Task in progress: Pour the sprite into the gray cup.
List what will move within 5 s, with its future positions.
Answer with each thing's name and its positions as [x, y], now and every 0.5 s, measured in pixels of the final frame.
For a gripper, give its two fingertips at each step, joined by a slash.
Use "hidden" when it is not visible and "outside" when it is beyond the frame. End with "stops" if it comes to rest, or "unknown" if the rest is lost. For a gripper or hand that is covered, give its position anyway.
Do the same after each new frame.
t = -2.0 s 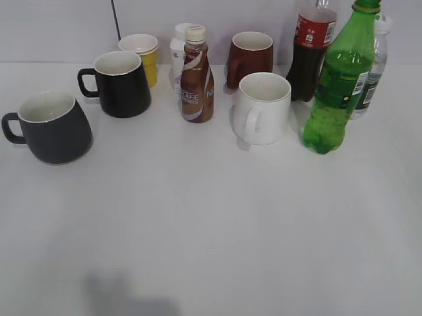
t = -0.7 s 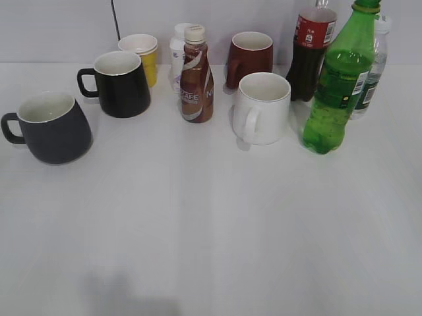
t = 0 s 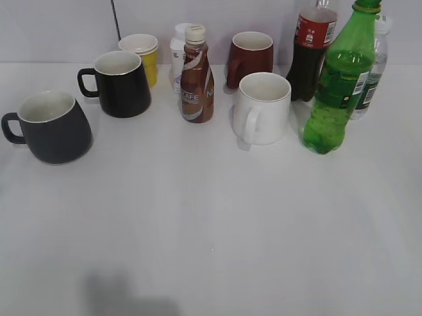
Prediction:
gray mug: [52, 127] [52, 127] [52, 127] [52, 127] [52, 127] [51, 126] [50, 125] [54, 121] [58, 116] [68, 117] [102, 141]
robot's left gripper: outside outside outside/[13, 137] outside/[14, 138] outside/[6, 143] [1, 125]/[20, 129] [18, 115]/[21, 116] outside/[0, 83] outside [36, 91]/[39, 93] [71, 108]/[74, 110]
robot's right gripper: outside outside outside outside outside outside outside outside outside [346, 109]/[393, 99] [315, 78]/[358, 73]

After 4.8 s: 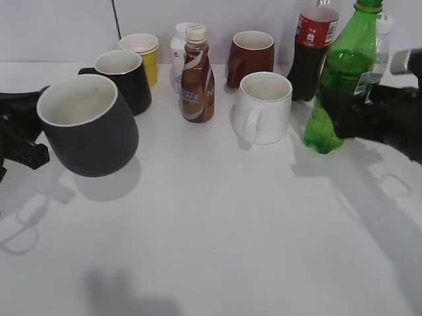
gray mug: [86, 124] [119, 160] [149, 140] [164, 131] [179, 122] [194, 126] [209, 149] [210, 153] [209, 154] [205, 141] [184, 101]
green Sprite bottle: [340, 80] [343, 83] [320, 43] [312, 41] [304, 39] [302, 34] [306, 25] [308, 21] [308, 20] [298, 22] [296, 33]
robot's left gripper: [54, 95]/[58, 97] [92, 122]/[95, 125] [117, 101]/[120, 104] [137, 97]/[140, 100] [143, 99]/[146, 102] [154, 80]/[158, 83] [174, 107]/[178, 110] [172, 112]/[176, 115] [172, 113]/[175, 116] [163, 105]/[166, 107] [162, 81]/[166, 84]
robot's right gripper: [328, 102]/[373, 96] [316, 79]/[342, 74] [283, 49]/[307, 16] [273, 43]/[286, 1] [268, 61]/[274, 20] [273, 58]/[273, 17] [286, 43]/[283, 2] [289, 38]/outside [290, 36]/outside [280, 41]/outside [258, 47]/[280, 17]

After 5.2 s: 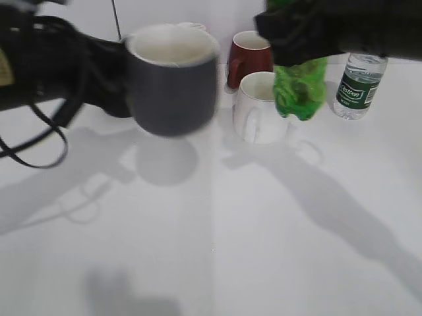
gray mug: [170, 80] [76, 100] [80, 132] [82, 137] stops
green Sprite bottle: [299, 41] [352, 60] [351, 59] [350, 58] [358, 72] [355, 82] [353, 84] stops
robot's left gripper: [134, 53]/[137, 55] [19, 79]/[23, 80] [42, 126]/[45, 126] [36, 131]/[52, 134] [12, 125]/[30, 128] outside/[17, 109] outside/[17, 108] outside/[11, 104] outside outside outside
robot's right gripper: [267, 18]/[297, 1] [321, 53]/[352, 44] [321, 53]/[352, 44] [321, 53]/[352, 44] [338, 61]/[368, 57] [328, 79]/[362, 75] [327, 73]/[366, 68] [338, 39]/[385, 31] outside outside outside

